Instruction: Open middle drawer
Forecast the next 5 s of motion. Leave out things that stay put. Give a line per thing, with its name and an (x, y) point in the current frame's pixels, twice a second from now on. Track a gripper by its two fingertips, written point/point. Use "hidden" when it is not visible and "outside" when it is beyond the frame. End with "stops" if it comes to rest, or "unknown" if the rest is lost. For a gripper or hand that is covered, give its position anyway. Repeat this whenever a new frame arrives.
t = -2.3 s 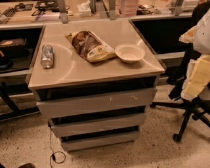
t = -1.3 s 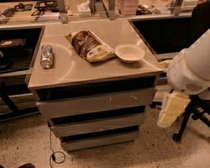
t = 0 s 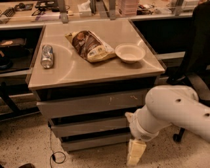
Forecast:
robot gripper: (126, 114)/(131, 165) (122, 119)/(123, 165) (119, 125)/(115, 165) (118, 125)/(113, 164) (118, 119)/(112, 157) (118, 114)/(110, 148) (117, 114)/(109, 146) (117, 113)/(109, 146) (116, 113)/(108, 145) (115, 112)/(108, 144) (114, 112)/(108, 142)

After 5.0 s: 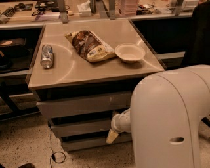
gray wooden drawer: (99, 122) (99, 122) (99, 122) (99, 123) (99, 124) (100, 126) (100, 128) (100, 127) stops
robot gripper: (114, 112)/(108, 142) (113, 113)/(107, 144) (111, 114)/(105, 146) (111, 115)/(106, 148) (112, 117)/(106, 150) (114, 121)/(108, 156) (117, 127)/(111, 163) (117, 124)/(111, 160) (116, 121)/(111, 157) (115, 119)/(111, 155) (114, 118)/(111, 152)

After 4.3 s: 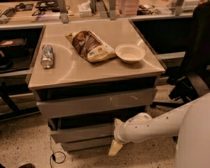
gray wooden drawer: (99, 126) (99, 126) (99, 126) (99, 126) (99, 126) (100, 128) (100, 131) (101, 133) (101, 133) (101, 134) (101, 135)
robot gripper: (115, 119)/(111, 155) (115, 118)/(111, 153) (114, 117)/(110, 151) (112, 117)/(110, 150) (112, 120)/(110, 154) (113, 122)/(111, 157) (115, 126)/(113, 162) (117, 130)/(115, 166) (118, 131)/(116, 167) (119, 132)/(118, 167) (122, 135)/(122, 167)

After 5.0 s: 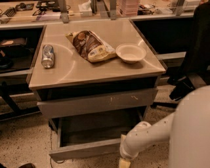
gray wooden drawer: (101, 135) (102, 137) (102, 138) (102, 138) (102, 138) (102, 138) (102, 138) (102, 140) stops
robot gripper: (122, 135)/(122, 167) (129, 147)/(128, 167) (132, 143)/(132, 167) (132, 137)/(131, 167) (128, 136)/(128, 167) (125, 137)/(124, 167) (125, 140)/(124, 167) (126, 144)/(125, 167) outside outside outside

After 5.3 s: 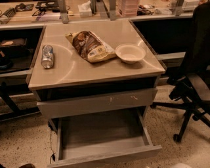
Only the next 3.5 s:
gray wooden drawer: (103, 140) (103, 140) (103, 140) (103, 140) (103, 140) (103, 140) (103, 142) (104, 144)
robot gripper: (147, 167)/(151, 167) (133, 156)/(135, 167) (126, 148)/(126, 167) (122, 142)/(121, 167) (118, 142)/(117, 167) (118, 144)/(116, 167) (123, 149)/(121, 167) (129, 152)/(128, 167)

